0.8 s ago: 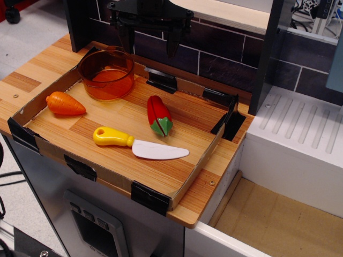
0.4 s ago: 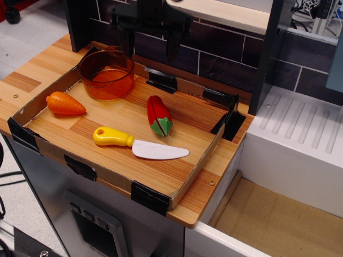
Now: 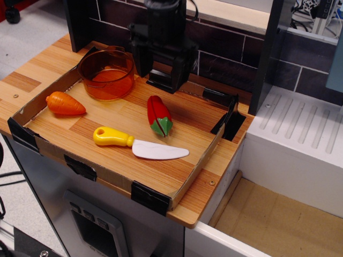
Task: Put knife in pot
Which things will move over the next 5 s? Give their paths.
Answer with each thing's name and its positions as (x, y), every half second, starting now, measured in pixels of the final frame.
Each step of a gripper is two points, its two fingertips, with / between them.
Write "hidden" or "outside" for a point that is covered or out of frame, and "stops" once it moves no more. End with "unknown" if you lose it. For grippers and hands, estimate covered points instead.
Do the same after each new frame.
toy knife with yellow handle: (141, 146) (141, 146) (141, 146) (141, 146) (141, 146) (141, 146) (139, 146) (136, 143) (137, 108) (136, 85) (132, 69)
black robot gripper: (143, 76)/(177, 89) (144, 81)/(154, 102) (136, 95)/(125, 120) (120, 112)/(106, 140) (117, 123)/(104, 151) (119, 127)/(108, 154) (114, 133)/(107, 147) (111, 127)/(104, 140) (111, 97)/(104, 109) (110, 76)/(103, 88) (108, 61)/(102, 72)

